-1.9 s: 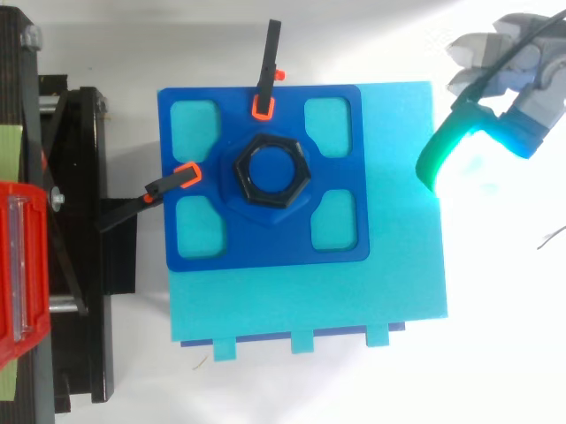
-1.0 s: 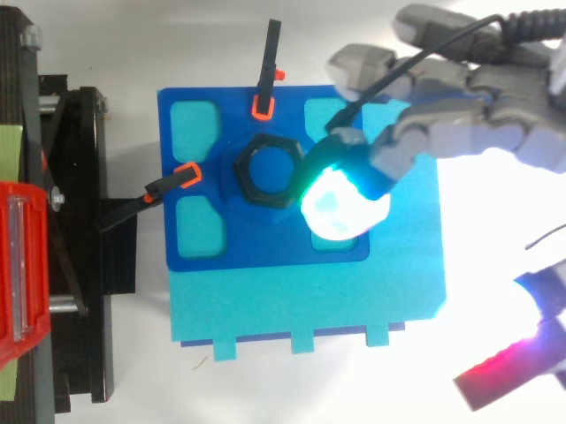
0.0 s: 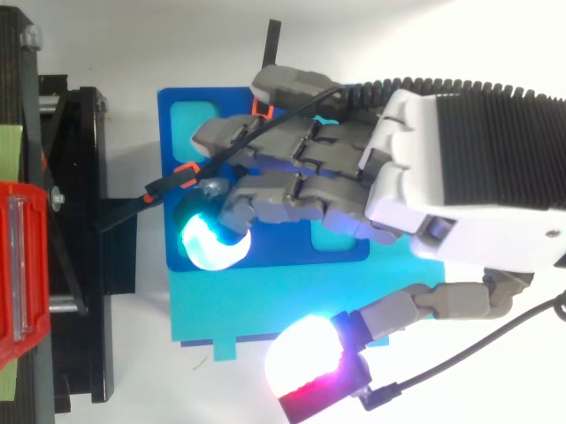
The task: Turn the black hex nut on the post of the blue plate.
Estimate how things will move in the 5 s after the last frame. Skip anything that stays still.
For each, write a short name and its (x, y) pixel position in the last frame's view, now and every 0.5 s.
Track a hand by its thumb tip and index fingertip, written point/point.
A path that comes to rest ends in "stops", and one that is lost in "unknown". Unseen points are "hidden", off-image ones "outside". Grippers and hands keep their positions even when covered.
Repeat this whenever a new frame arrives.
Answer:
robot hand with glowing fingertips: (301, 353)/(215, 245) (306, 347)/(214, 249) (315, 329)/(218, 245) (314, 302)/(218, 223) (307, 300)/(212, 218) (298, 300)/(207, 218) (291, 298)/(204, 214) (293, 284)/(210, 197) (303, 255)/(217, 171) (317, 223)/(228, 143) (318, 222)/(226, 140)

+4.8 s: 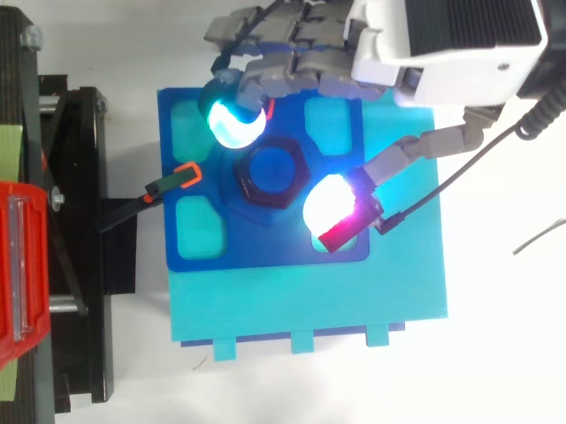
robot hand with glowing fingertips: (327, 204)/(237, 126) (303, 248)/(209, 160) (286, 280)/(192, 190) (285, 288)/(197, 204) (293, 277)/(207, 196) (306, 247)/(217, 170) (324, 210)/(229, 138) (324, 216)/(229, 143) (313, 251)/(220, 173) (302, 286)/(211, 203) (305, 282)/(212, 200)

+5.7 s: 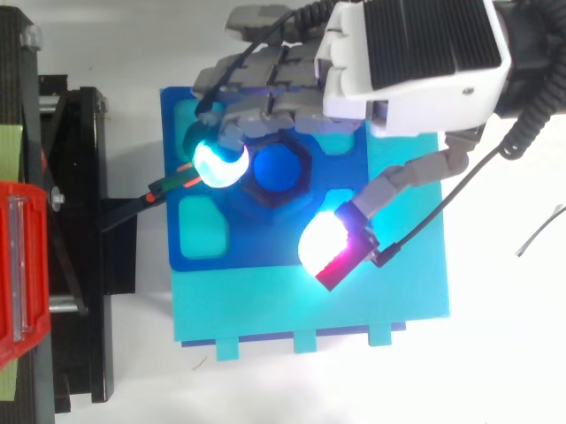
robot hand with glowing fingertips: (322, 241)/(221, 165) (345, 207)/(235, 134) (342, 205)/(236, 134) (309, 272)/(210, 192) (305, 292)/(211, 212) (316, 274)/(220, 198) (334, 241)/(229, 168) (351, 208)/(238, 138) (337, 228)/(228, 153) (315, 260)/(213, 179) (293, 293)/(198, 206)

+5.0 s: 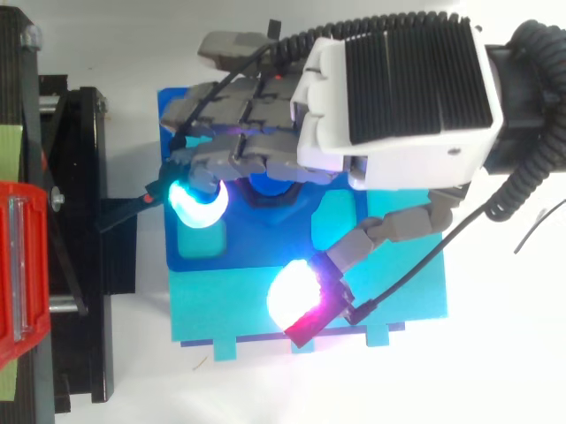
robot hand with glowing fingertips: (293, 293)/(198, 206) (299, 301)/(212, 219) (297, 286)/(210, 205) (307, 263)/(217, 184) (315, 236)/(221, 160) (329, 208)/(232, 135) (334, 199)/(236, 127) (305, 235)/(201, 153) (280, 280)/(182, 196) (288, 288)/(196, 209) (297, 278)/(209, 204)

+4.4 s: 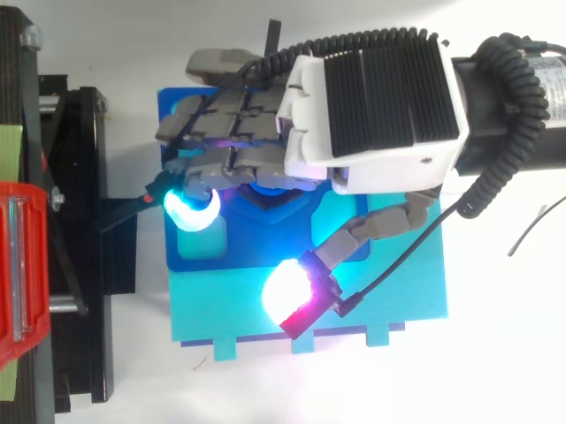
robot hand with glowing fingertips: (286, 290)/(193, 209) (296, 281)/(208, 206) (302, 269)/(211, 195) (308, 254)/(214, 181) (320, 233)/(220, 163) (330, 215)/(227, 148) (326, 219)/(219, 150) (303, 251)/(200, 175) (288, 285)/(191, 205) (301, 280)/(205, 207) (307, 270)/(213, 198)

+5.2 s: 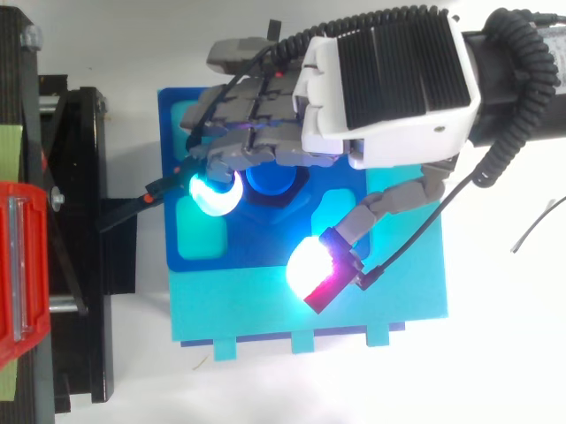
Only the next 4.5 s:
robot hand with glowing fingertips: (309, 267)/(216, 194) (318, 244)/(219, 175) (327, 224)/(223, 156) (328, 217)/(221, 148) (307, 240)/(201, 163) (286, 294)/(188, 208) (288, 278)/(206, 201) (290, 276)/(210, 198) (292, 260)/(211, 190) (295, 245)/(212, 182)

